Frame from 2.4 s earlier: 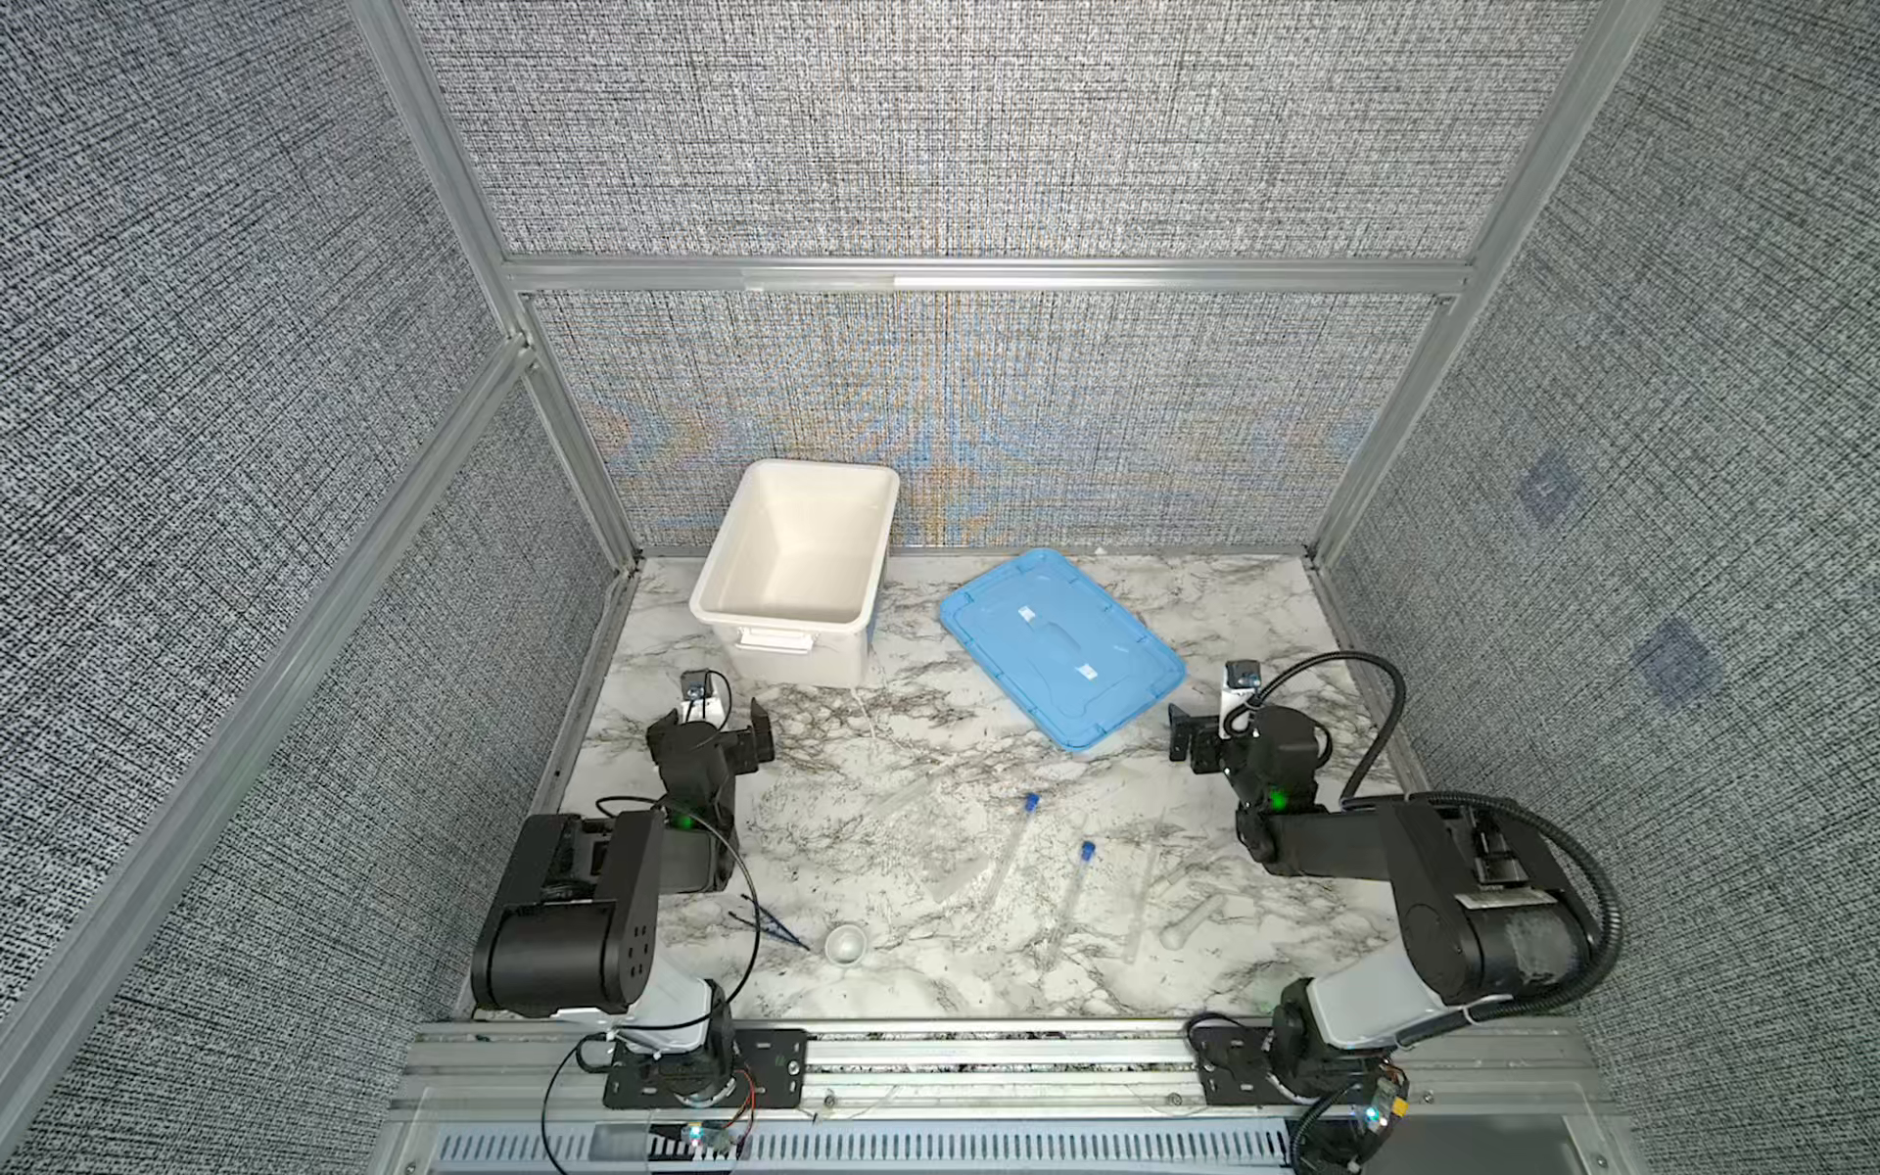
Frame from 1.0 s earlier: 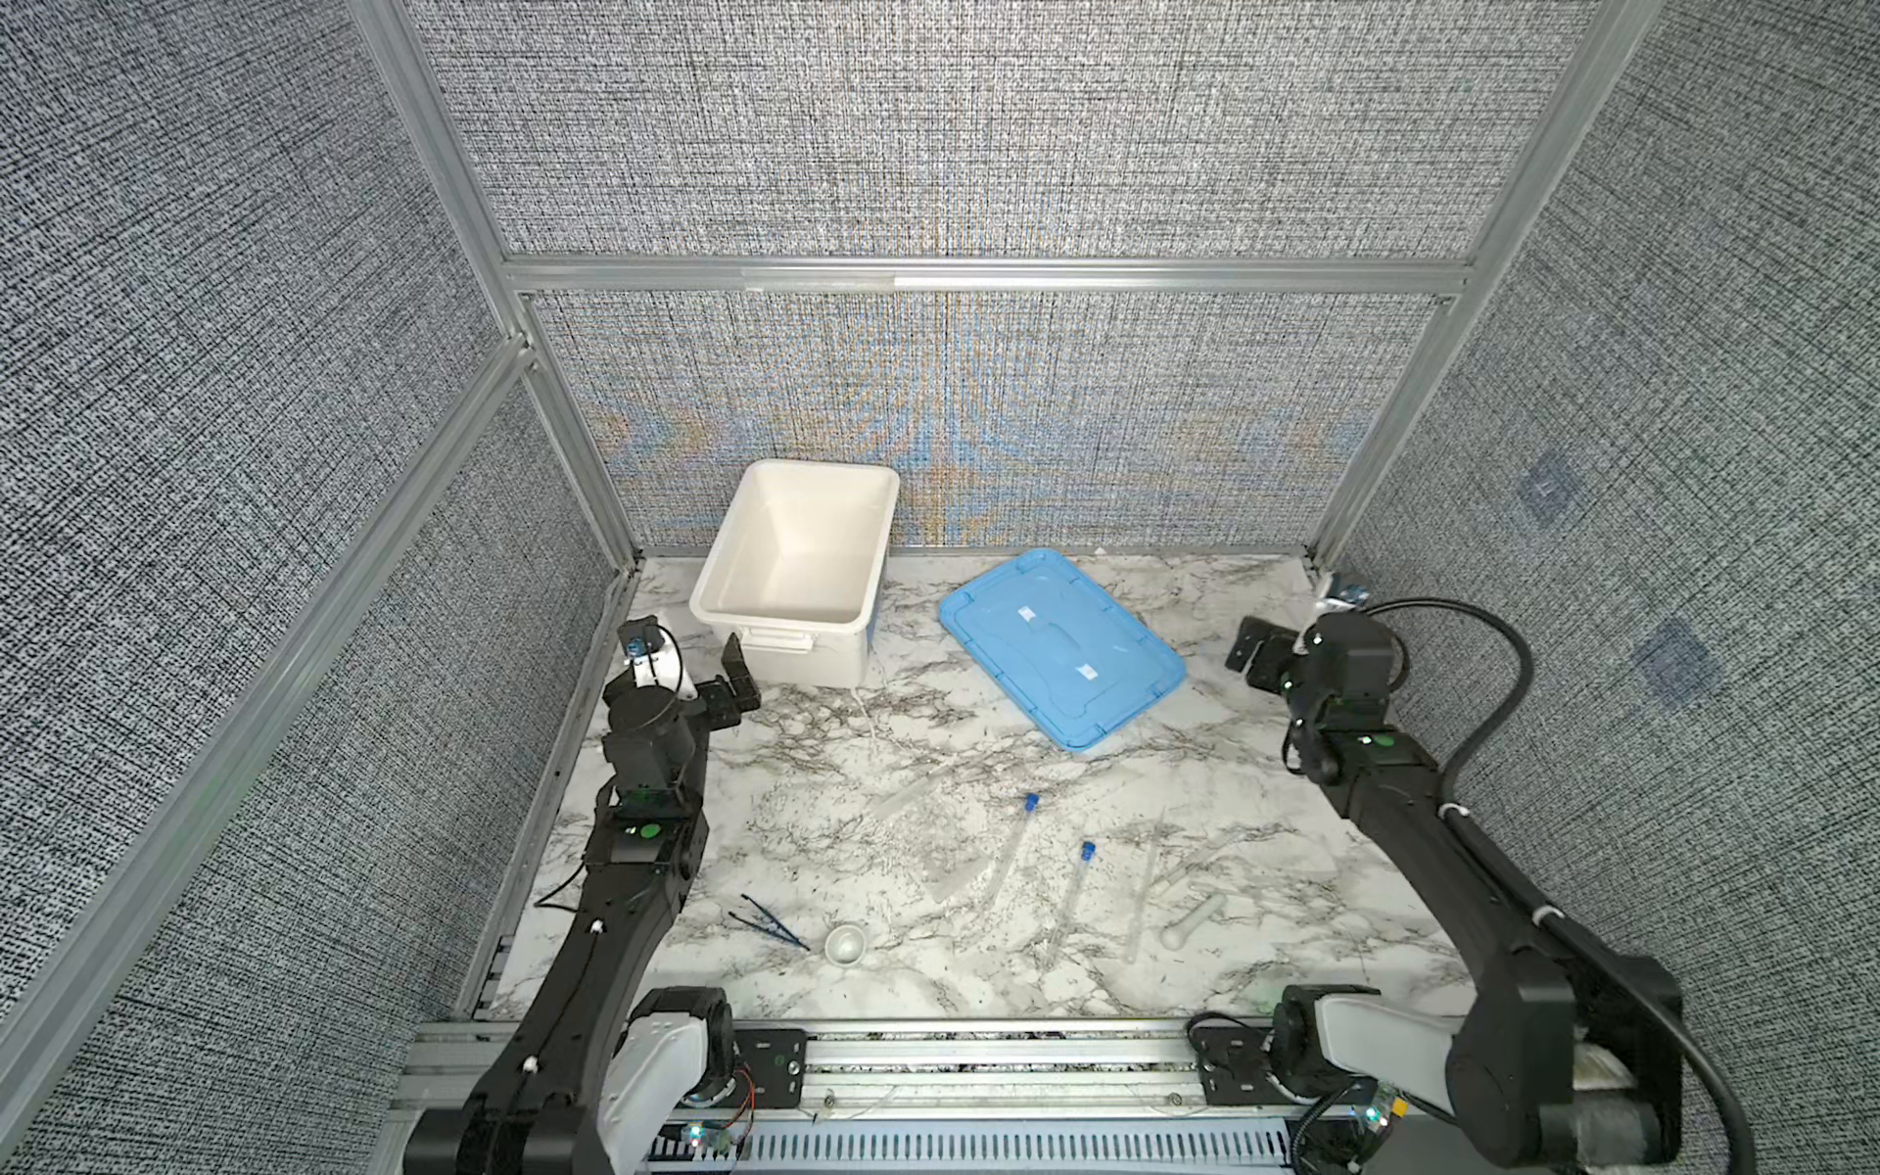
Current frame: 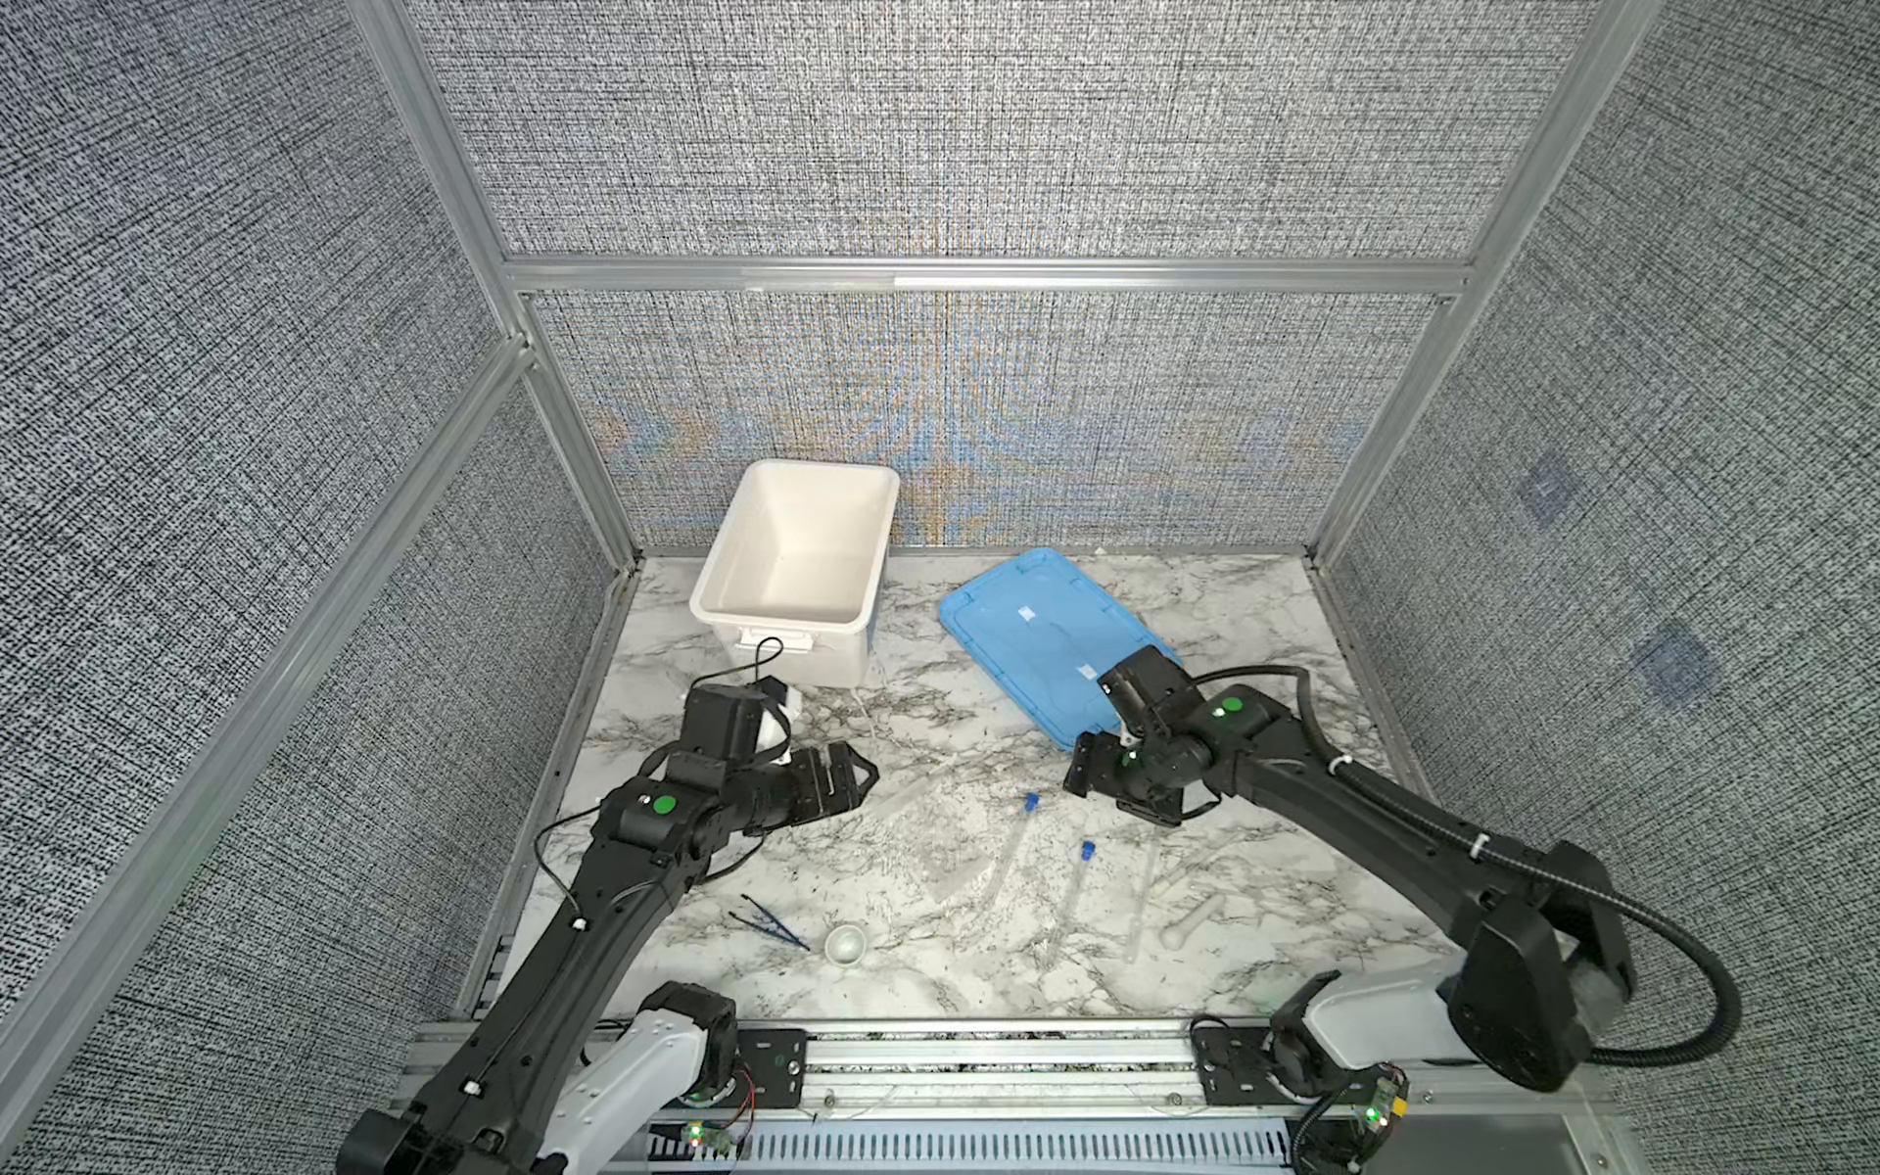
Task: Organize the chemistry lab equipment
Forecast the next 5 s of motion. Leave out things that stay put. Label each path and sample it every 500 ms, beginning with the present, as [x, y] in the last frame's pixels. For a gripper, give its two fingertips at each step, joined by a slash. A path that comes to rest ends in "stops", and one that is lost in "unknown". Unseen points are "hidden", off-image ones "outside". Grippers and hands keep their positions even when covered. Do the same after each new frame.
robot's left gripper: [809, 793]/[873, 773] [850, 790]/[918, 785] [906, 813]/[969, 829] [918, 821]/[979, 840] stops
robot's right gripper: [1068, 784]/[1128, 805] [1078, 817]/[1127, 837] [1063, 838]/[1103, 854] [1066, 853]/[1101, 865] [1058, 857]/[1087, 869] [1052, 871]/[1084, 886] [1067, 865]/[1093, 877] [1075, 866]/[1093, 875] stops

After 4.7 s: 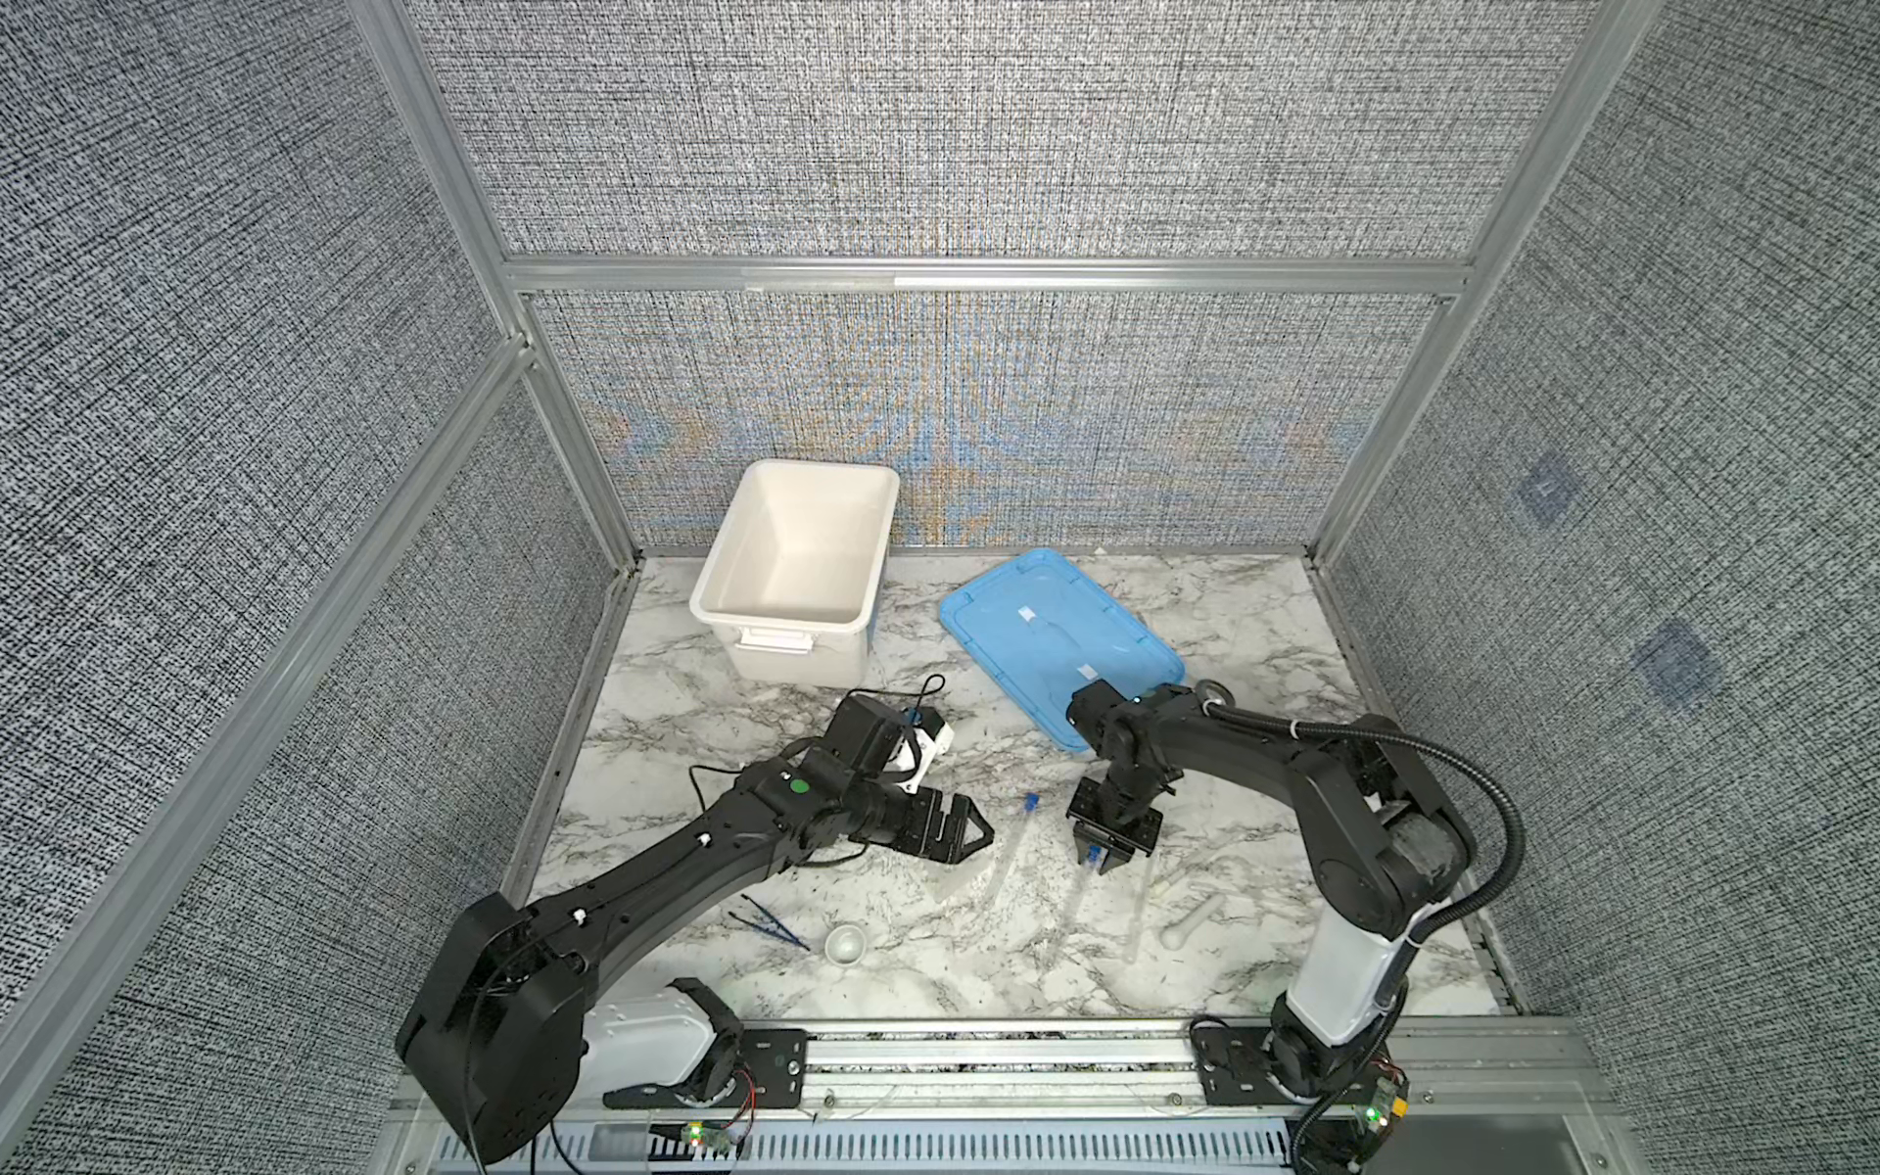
clear test tube with blue cap: [1081, 890] [1081, 890] [1075, 867] [1064, 844] [1053, 837] [1048, 837] [1046, 837] [1048, 832] [1052, 820] [1057, 800] [1055, 791]
robot's left gripper: [931, 824]/[991, 837] [939, 823]/[997, 835] [1000, 847]/[1053, 857] [1028, 854]/[1076, 861] [1055, 859]/[1083, 860] [1068, 861]/[1081, 860] [1073, 859]/[1080, 858] [1077, 848]/[1084, 848] [1087, 818]/[1094, 822] [1083, 792]/[1089, 797] [1081, 786]/[1087, 792]
robot's right gripper: [1083, 860]/[1100, 869] [1088, 863]/[1097, 868] [1079, 838]/[1088, 843] [1068, 821]/[1077, 826] [1063, 812]/[1072, 818] [1061, 808]/[1070, 814] [1061, 802]/[1074, 813] [1076, 756]/[1125, 794] [1067, 742]/[1106, 771] [1068, 766]/[1098, 781] [1056, 762]/[1079, 773]

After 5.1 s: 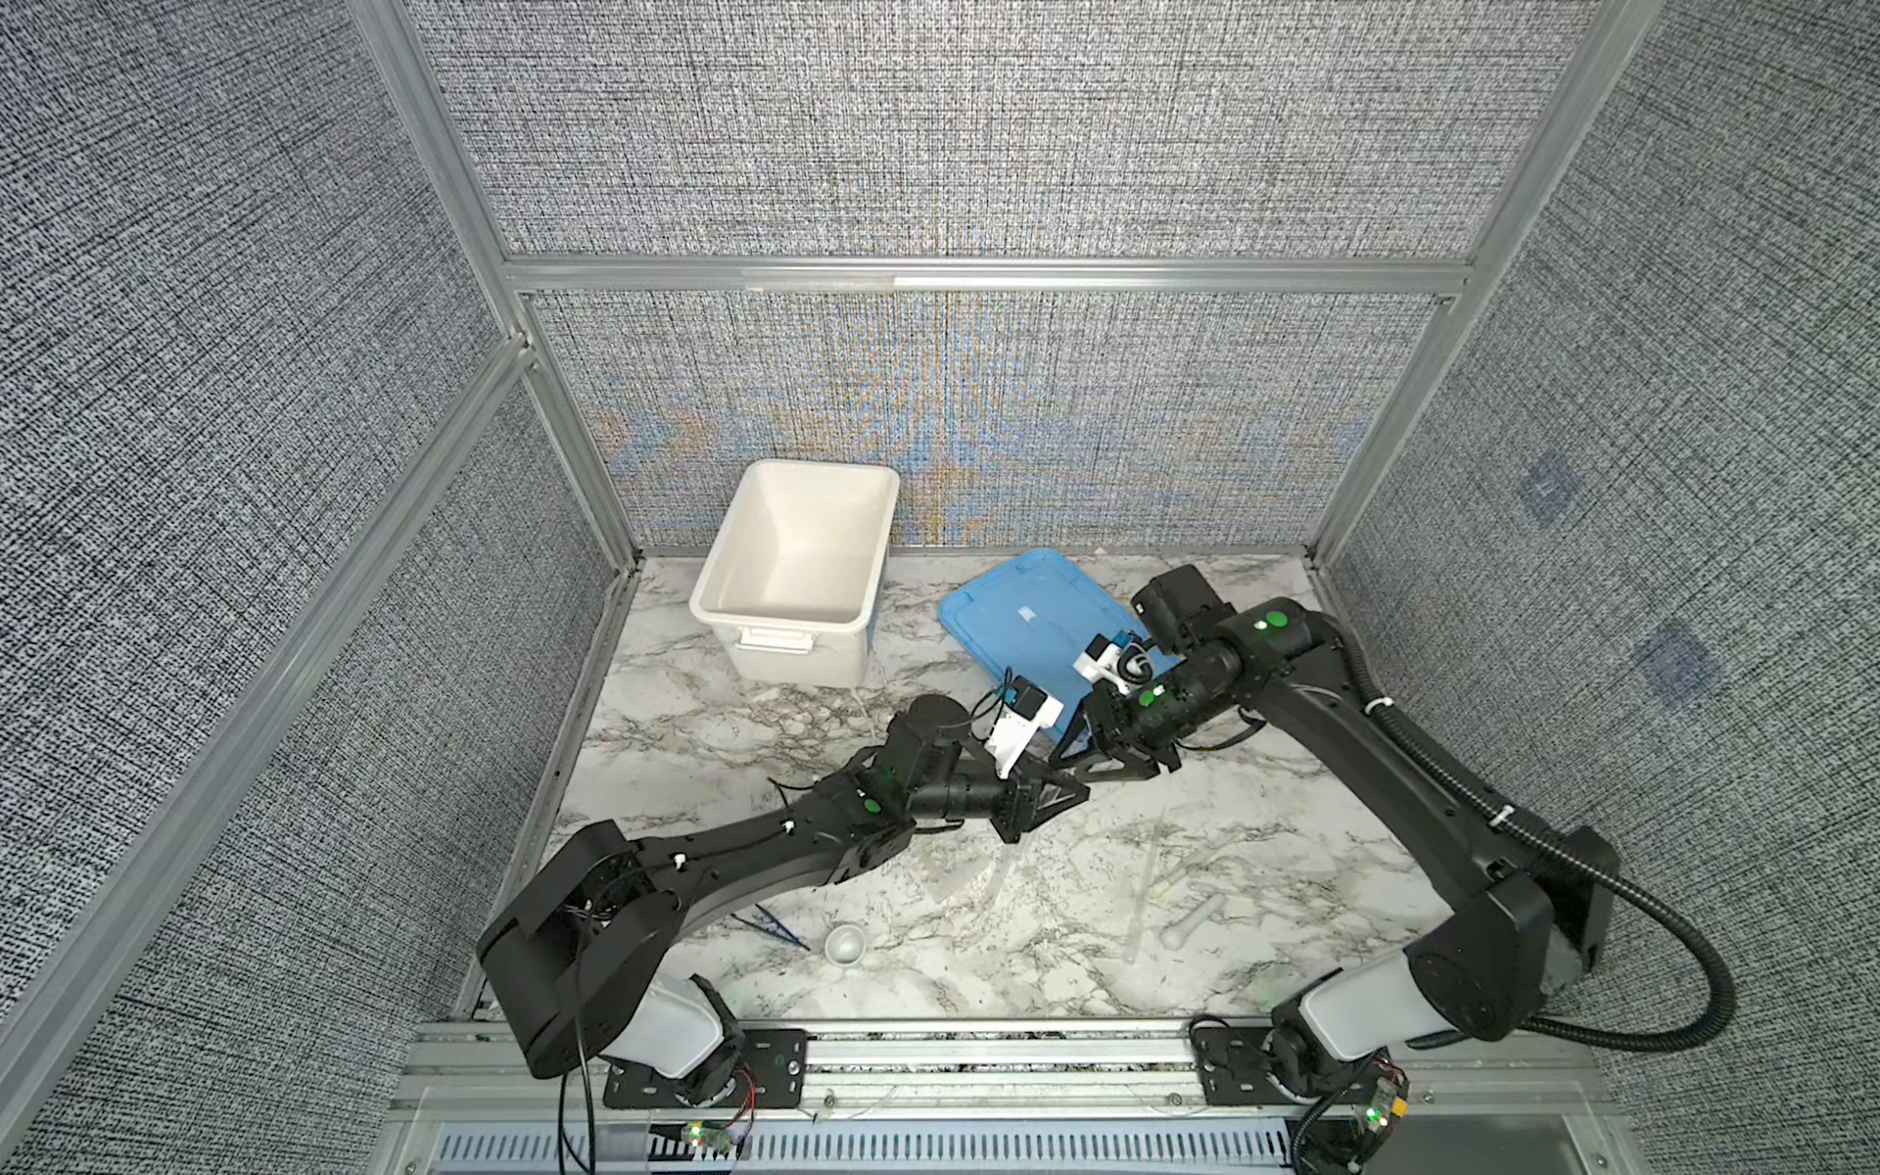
clear test tube with blue cap: [1054, 790] [1049, 790] [1046, 790] [1045, 789] [1042, 781] [1028, 764] [977, 741] [919, 733] [892, 743] [885, 753] [878, 758]
robot's left gripper: [1081, 786]/[1087, 792] [1075, 788]/[1081, 795] [1072, 788]/[1078, 795] [1070, 786]/[1076, 794] [1049, 779]/[1078, 815] [952, 749]/[1009, 782] [832, 755]/[893, 740] [742, 822]/[796, 767] [717, 821]/[777, 768] stops
robot's right gripper: [1052, 764]/[1075, 775] [1052, 757]/[1067, 765] [1045, 760]/[1056, 766] [1049, 762]/[1054, 765] [1050, 754]/[1055, 756] [1034, 747]/[1039, 748] [978, 737]/[983, 736] [910, 731]/[915, 729] [887, 752]/[893, 750] [892, 769]/[897, 766] [884, 782]/[891, 777]

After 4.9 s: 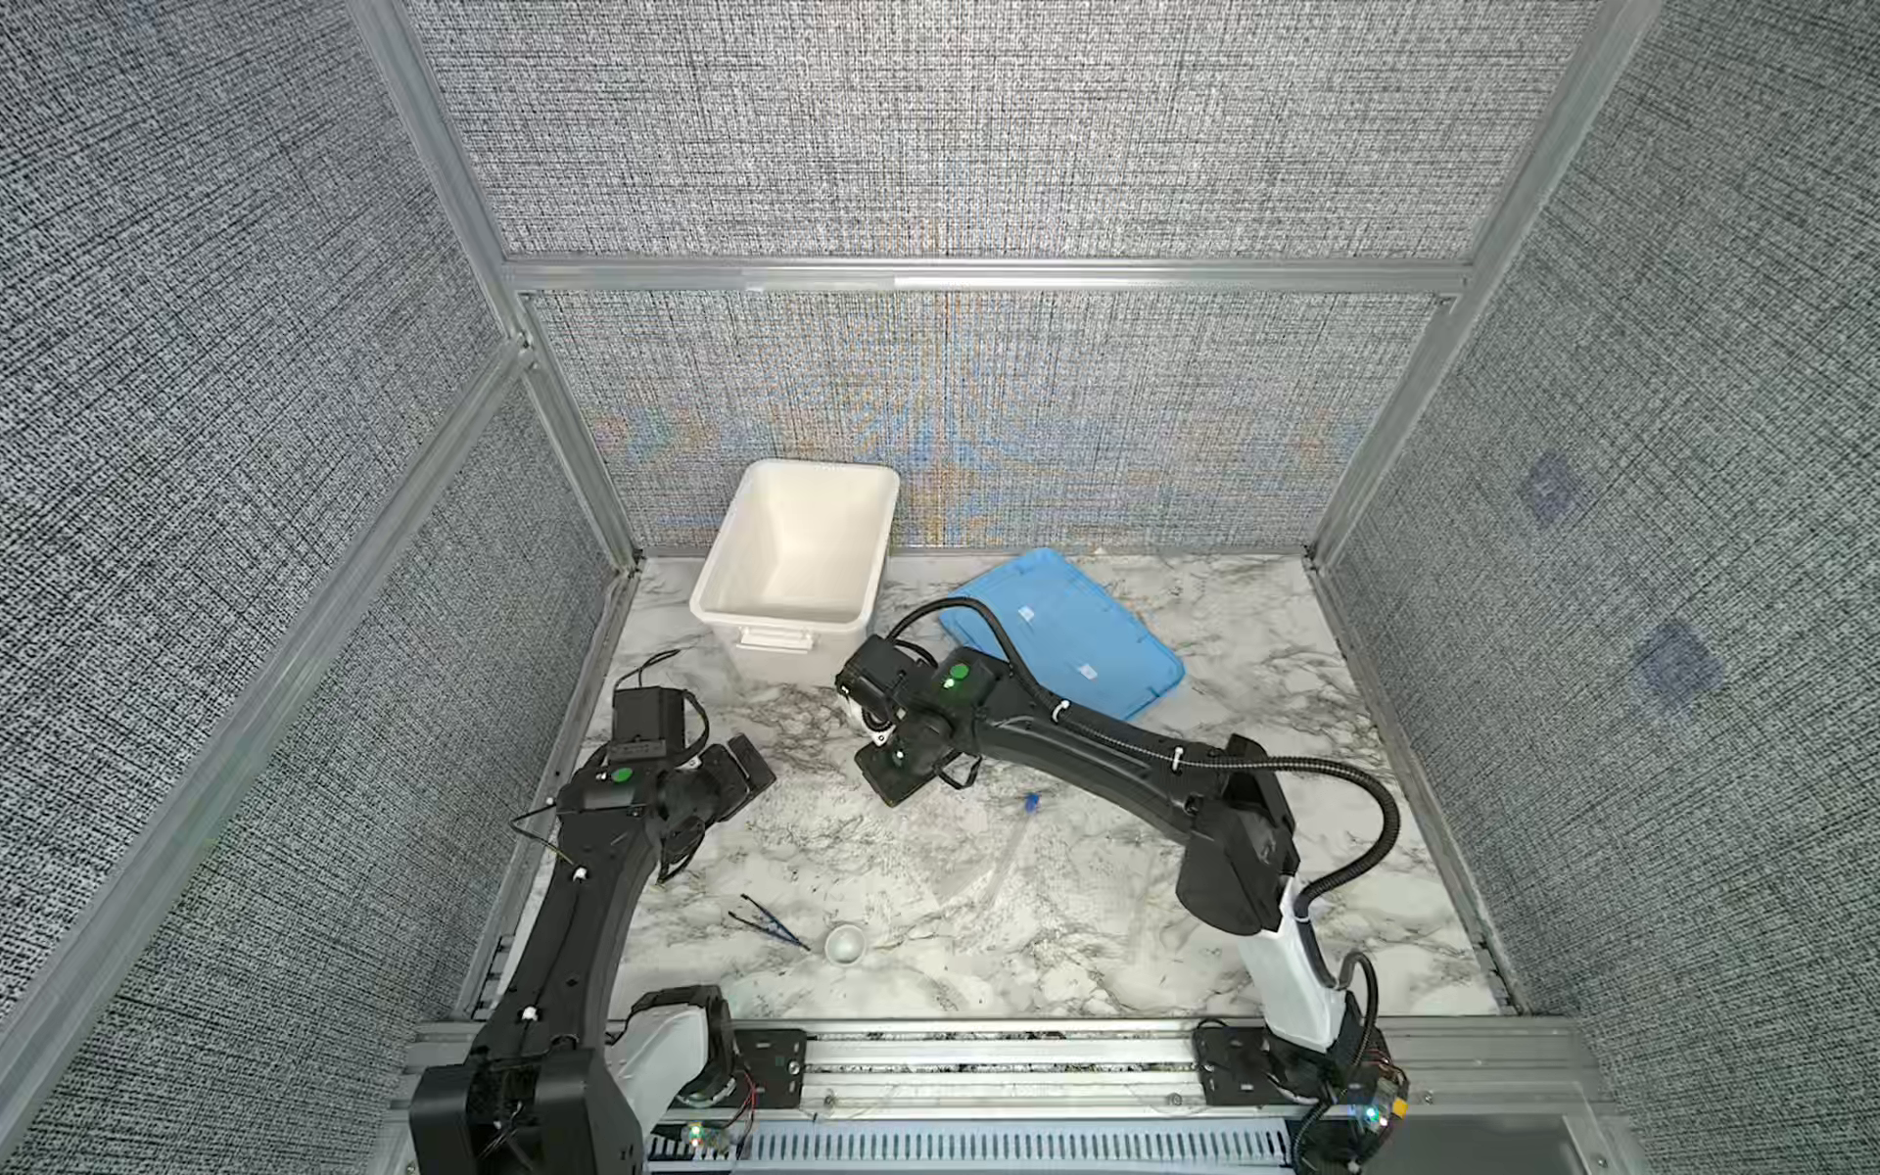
robot's right gripper: [885, 781]/[891, 777] [883, 787]/[892, 780] [882, 791]/[891, 784] [879, 791]/[890, 782] [875, 791]/[887, 782] [868, 797]/[881, 786] [865, 793]/[890, 773] [903, 739]/[978, 707] [1002, 761]/[1078, 777] [1003, 795]/[1052, 815] [1003, 807]/[1042, 825]

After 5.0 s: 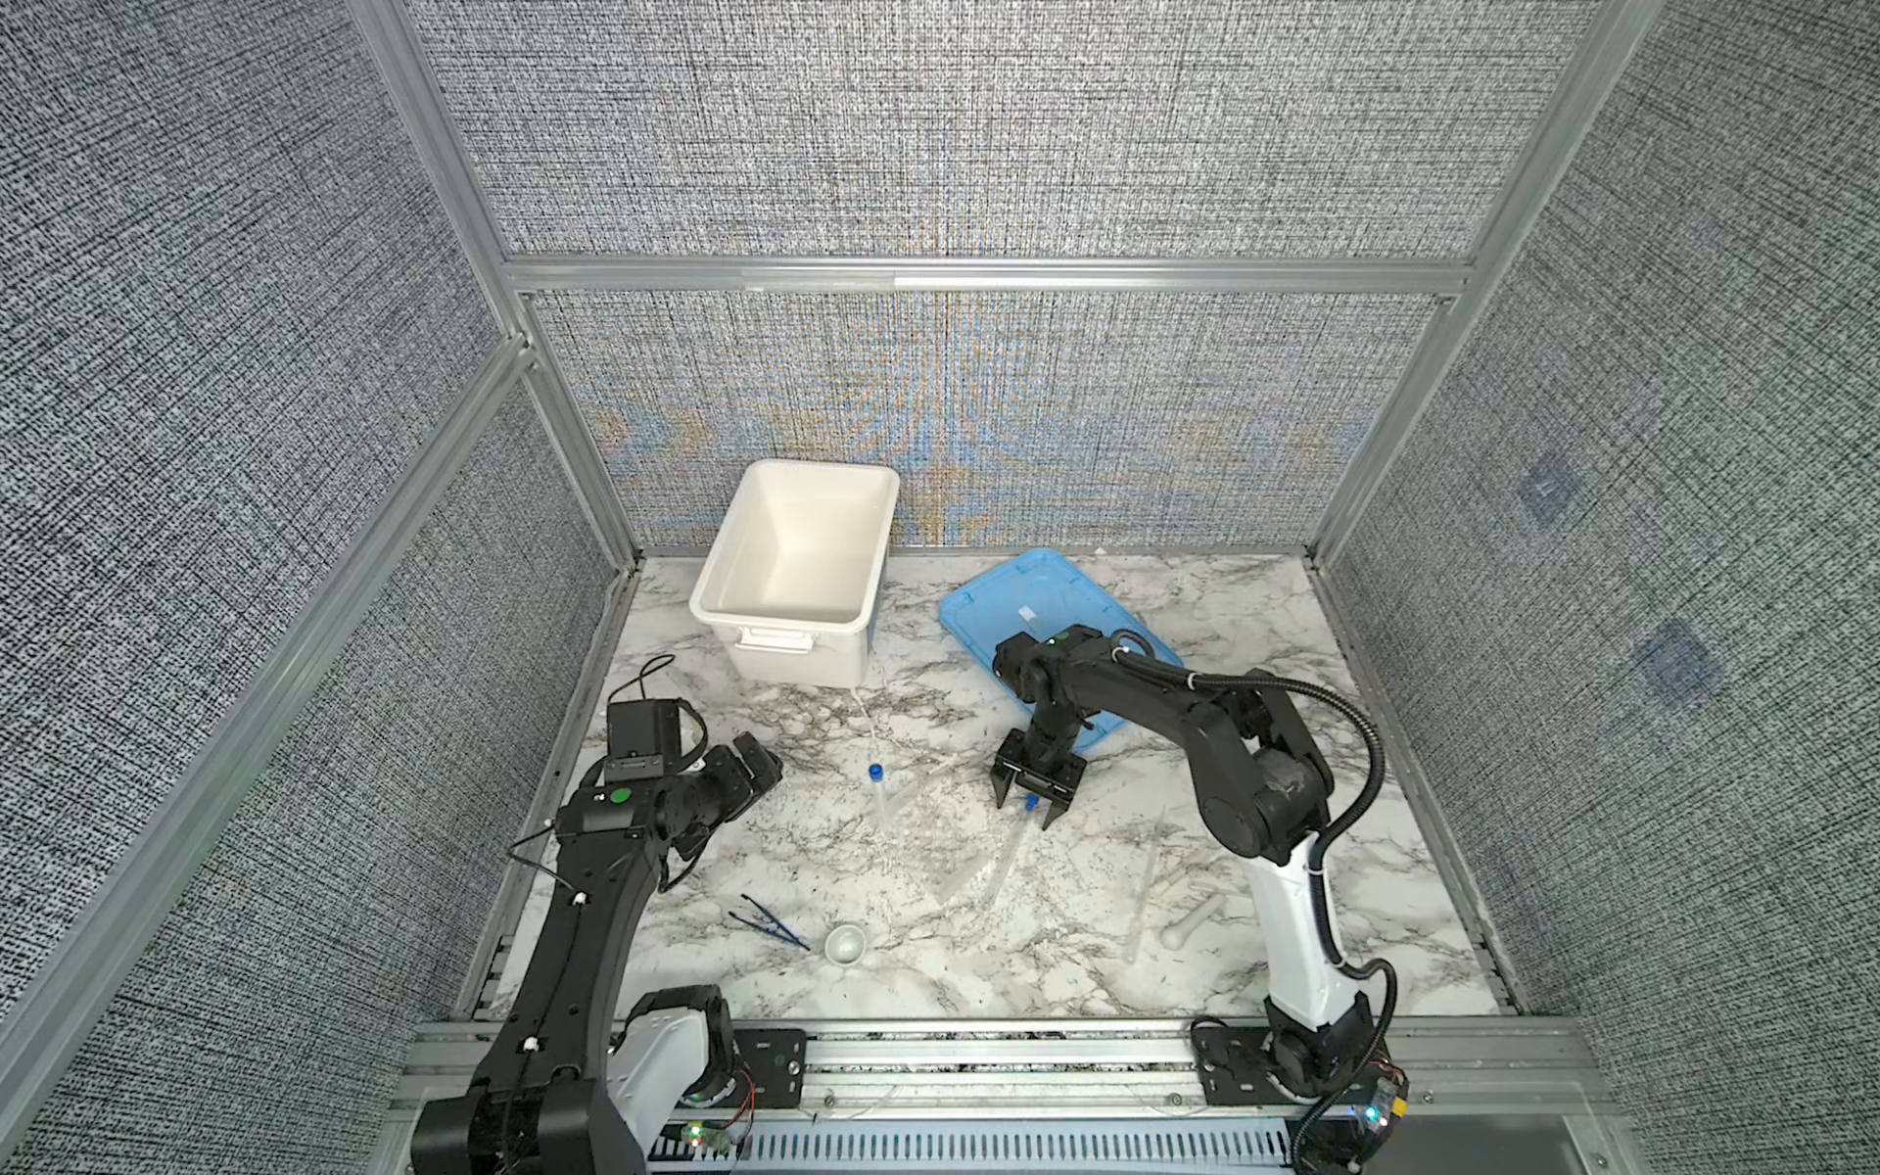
clear test tube with blue cap: [1010, 849] [1010, 849] [1015, 853] [1018, 855] [1029, 852] [1046, 847] [1064, 842] [1073, 838] stops
robot's left gripper: [721, 814]/[778, 763] [718, 814]/[775, 763] [686, 776]/[755, 732] [734, 731]/[797, 709] [804, 713]/[862, 722] [871, 744]/[925, 762] [967, 823]/[1027, 856] [990, 836]/[1057, 855] [1041, 841]/[1101, 850] [1065, 849]/[1105, 849] [1079, 853]/[1094, 853]
robot's right gripper: [1002, 806]/[1042, 825] [1015, 808]/[1040, 820] [1022, 808]/[1041, 817] [1026, 812]/[1040, 818] [1032, 820]/[1038, 823] [1051, 829]/[1057, 833] [1077, 820]/[1085, 825] [1087, 789]/[1096, 794] stops

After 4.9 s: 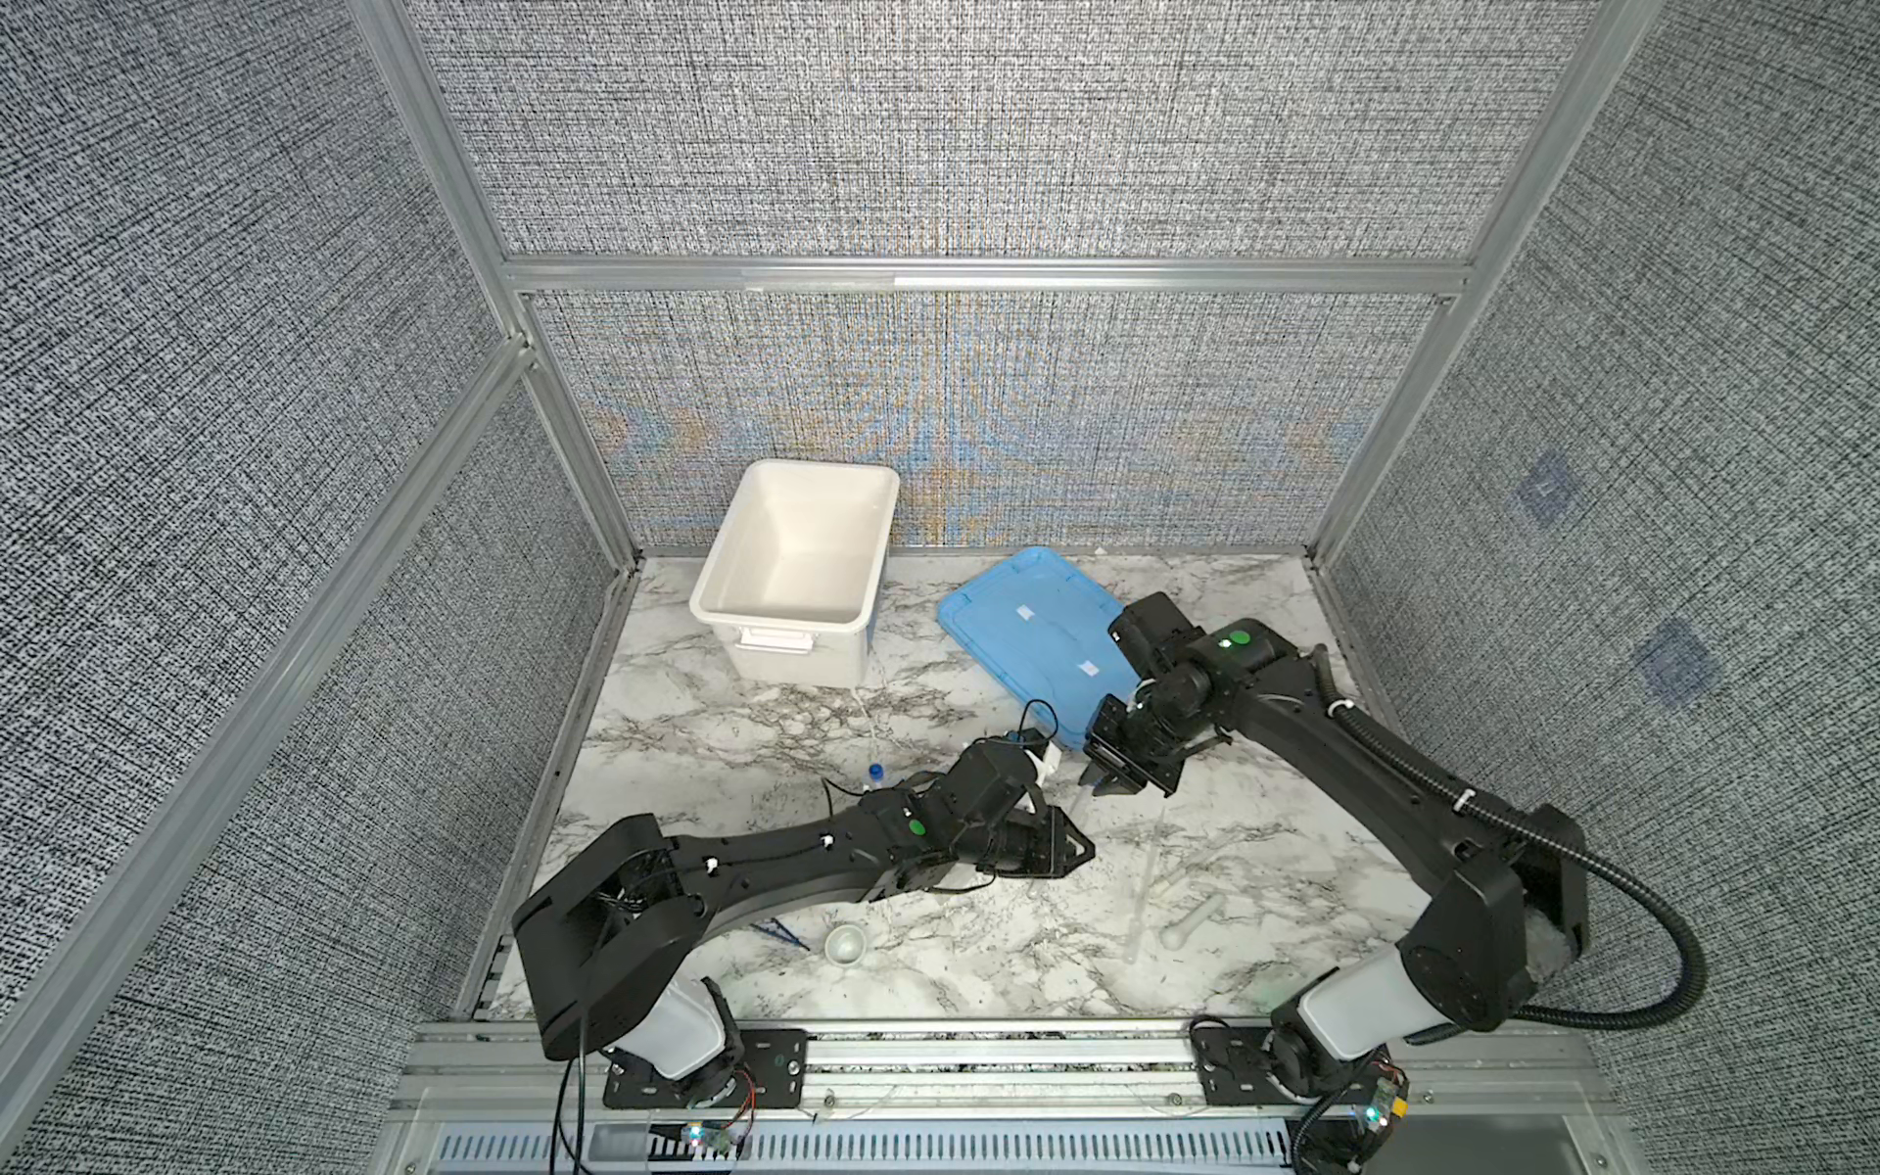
clear test tube with blue cap: [1072, 828] [1069, 828] [1070, 825] [1080, 814] [1090, 802] [1093, 796] [1090, 796] [1090, 796] [1061, 778] [1025, 756] [988, 733]
robot's left gripper: [1077, 852]/[1095, 852] [1084, 853]/[1097, 853] [1087, 852]/[1097, 852] [1090, 822]/[1100, 825] [1093, 824]/[1102, 828] [1101, 825]/[1109, 831] [1102, 824]/[1111, 830] [1103, 822]/[1111, 828] [1086, 813]/[1120, 835] [987, 755]/[1043, 780] [788, 706]/[874, 707]
robot's right gripper: [1082, 782]/[1091, 788] [1084, 785]/[1093, 792] [1084, 772]/[1109, 791] [1099, 744]/[1139, 762] [1093, 757]/[1127, 779] [1082, 752]/[1103, 771] [1084, 755]/[1096, 766] [1087, 756]/[1093, 763] [1091, 755]/[1097, 761] [1080, 742]/[1088, 746] [1004, 720]/[1012, 720]

